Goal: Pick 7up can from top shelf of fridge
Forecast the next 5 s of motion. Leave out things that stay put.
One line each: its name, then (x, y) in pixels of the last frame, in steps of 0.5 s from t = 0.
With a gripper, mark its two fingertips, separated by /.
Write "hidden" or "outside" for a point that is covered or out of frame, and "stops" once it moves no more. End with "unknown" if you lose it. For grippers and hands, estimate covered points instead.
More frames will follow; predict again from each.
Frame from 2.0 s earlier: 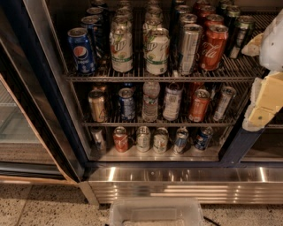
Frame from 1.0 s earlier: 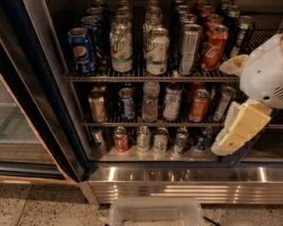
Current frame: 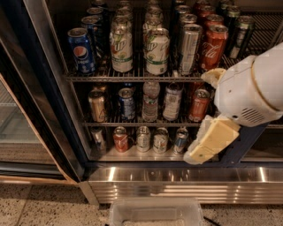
robot gripper with yellow fingers: (186, 161)/(202, 77) (170, 154)/(197, 78) (153, 148)/(192, 79) (143, 136)/(190, 73) (132, 125)/(187, 68) (125, 117)/(186, 64) (121, 110)/(185, 62) (117, 100)/(184, 59) (116, 94)/(184, 57) (116, 91)/(184, 56) (120, 87)/(183, 56)

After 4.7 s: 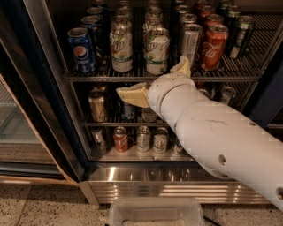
robot gripper with yellow fingers: (117, 90)/(183, 56) (122, 86)/(183, 57) (122, 85)/(187, 57) (124, 86)/(191, 58) (122, 88)/(194, 57) (130, 81)/(180, 61) (139, 75)/(166, 65) (136, 76)/(162, 66) (134, 75)/(160, 66) (132, 73)/(161, 64) (131, 71)/(168, 58)

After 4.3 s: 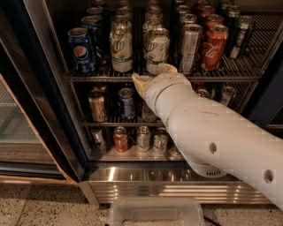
robot gripper with yellow fingers: (133, 74)/(158, 66) (131, 72)/(166, 60) (129, 70)/(173, 55) (128, 67)/(176, 51) (128, 65)/(170, 51) (129, 63)/(165, 51) (130, 62)/(166, 50) (133, 61)/(174, 46) (134, 61)/(178, 45) (130, 65)/(176, 47) (128, 68)/(173, 50)

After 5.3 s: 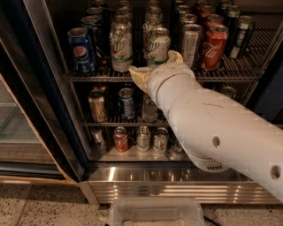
robot gripper with yellow fingers: (130, 67)/(170, 51) (143, 62)/(158, 56) (138, 65)/(164, 55) (125, 72)/(179, 50) (119, 76)/(188, 48) (115, 77)/(192, 48) (112, 73)/(190, 47) (110, 70)/(187, 47) (115, 66)/(179, 48) (119, 64)/(172, 49) (121, 65)/(171, 50)

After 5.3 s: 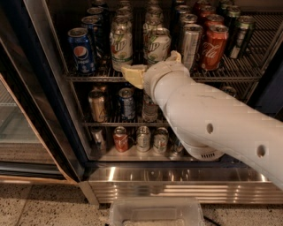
white 7up can: (158, 51) (158, 51) (158, 51) (158, 51) (158, 51) (154, 51) (153, 51) (153, 53) (153, 53) (153, 51) (153, 45)
robot gripper with yellow fingers: (122, 67)/(173, 52) (122, 61)/(175, 46) (123, 56)/(176, 40) (124, 52)/(176, 36) (127, 49)/(174, 35) (135, 46)/(167, 36) (137, 45)/(165, 37) (138, 45)/(165, 37) (138, 45)/(166, 38) (137, 43)/(165, 36) (138, 37)/(166, 30)

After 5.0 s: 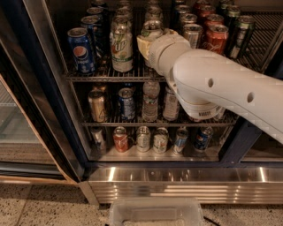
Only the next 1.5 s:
robot gripper with yellow fingers: (138, 37)/(166, 30) (139, 32)/(168, 25) (139, 31)/(169, 24) (139, 30)/(169, 24)

